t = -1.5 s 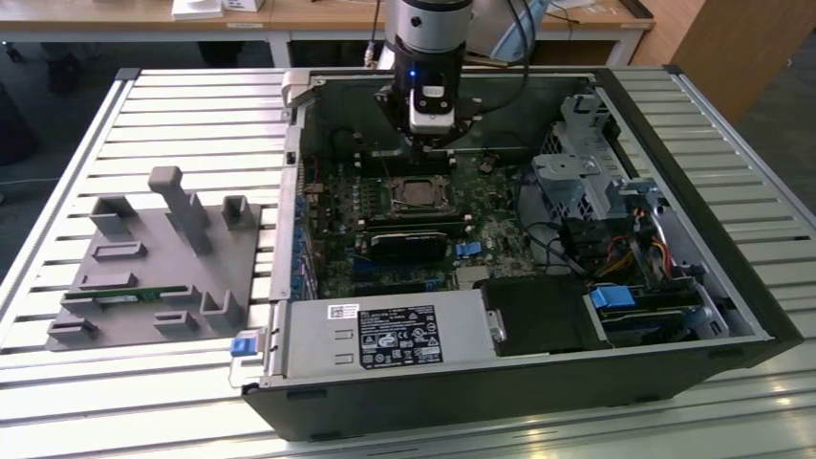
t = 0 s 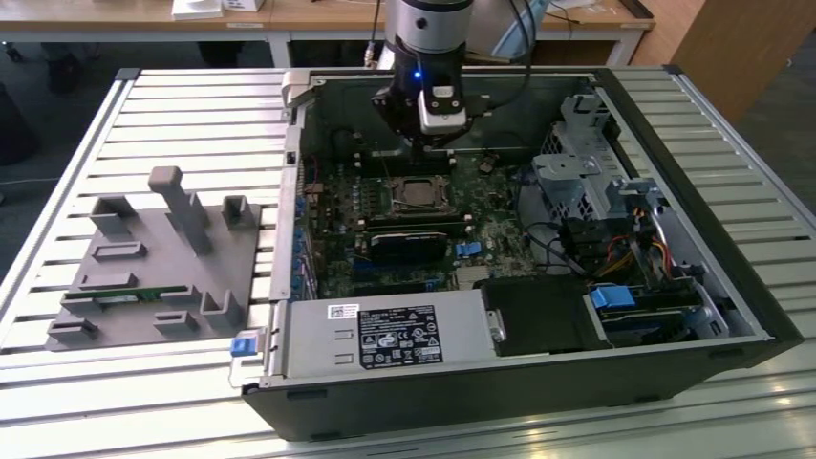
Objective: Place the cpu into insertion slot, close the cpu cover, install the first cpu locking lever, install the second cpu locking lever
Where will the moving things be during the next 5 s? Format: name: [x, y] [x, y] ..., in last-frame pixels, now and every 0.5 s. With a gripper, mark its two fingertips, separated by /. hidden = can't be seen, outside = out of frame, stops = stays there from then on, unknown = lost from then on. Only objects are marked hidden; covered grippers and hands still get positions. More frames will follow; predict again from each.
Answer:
gripper: [418, 169]/[418, 169] [418, 169]/[417, 169] [417, 169]/[417, 169] [417, 169]/[416, 169] [416, 169]/[416, 169] [416, 170]/[415, 170] [413, 170]/[412, 170] [404, 171]/[404, 171] [402, 171]/[402, 171] [391, 172]/[391, 172] [388, 172]/[388, 172]

